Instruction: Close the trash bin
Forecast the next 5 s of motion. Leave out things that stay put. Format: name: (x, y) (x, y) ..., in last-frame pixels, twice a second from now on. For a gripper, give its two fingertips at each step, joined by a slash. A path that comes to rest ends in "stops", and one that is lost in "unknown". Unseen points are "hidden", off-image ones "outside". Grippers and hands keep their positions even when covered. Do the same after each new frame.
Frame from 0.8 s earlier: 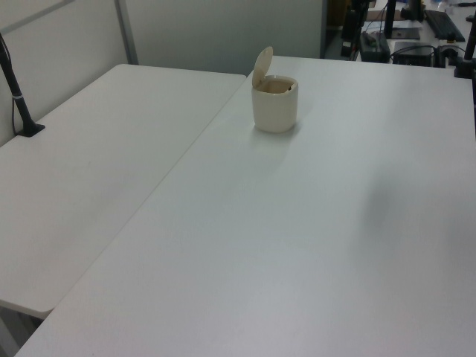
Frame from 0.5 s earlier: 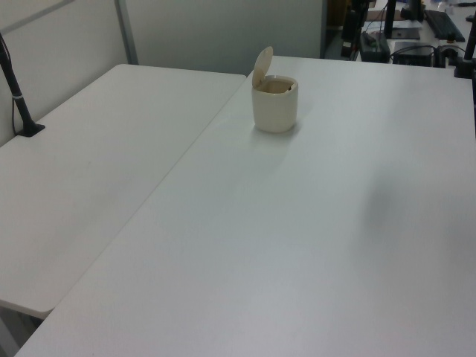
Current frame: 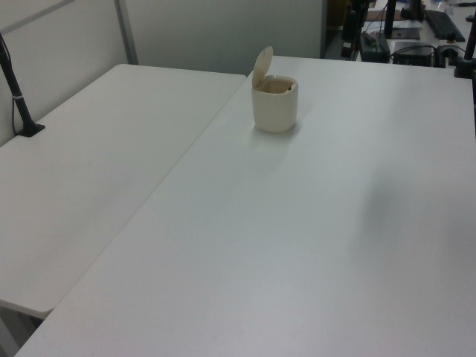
gripper: (354, 44)/(346, 57) (354, 44)/(346, 57) (350, 46)/(345, 59) (326, 48)/(320, 58) (289, 48)/(288, 48) (271, 34)/(270, 34) (260, 35)/(260, 35) (255, 43)/(254, 43) (258, 45)/(257, 44) (260, 44)/(260, 44) (262, 47)/(262, 47)

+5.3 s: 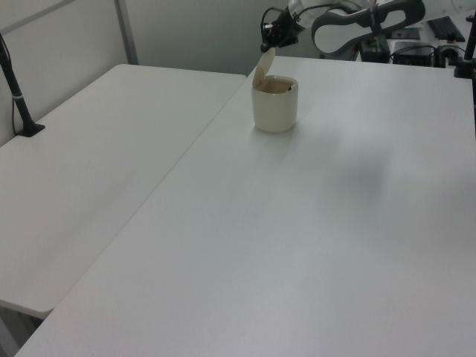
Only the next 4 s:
cream trash bin lid: (264, 67) (268, 75) (271, 81) (274, 85) stops
gripper: (263, 50)/(262, 50) (274, 64)/(274, 64) (280, 74)/(280, 74) (283, 83)/(282, 83) (283, 85)/(283, 85) (284, 83)/(284, 83) (306, 59)/(301, 60) (350, 46)/(328, 54) (355, 49)/(341, 61)

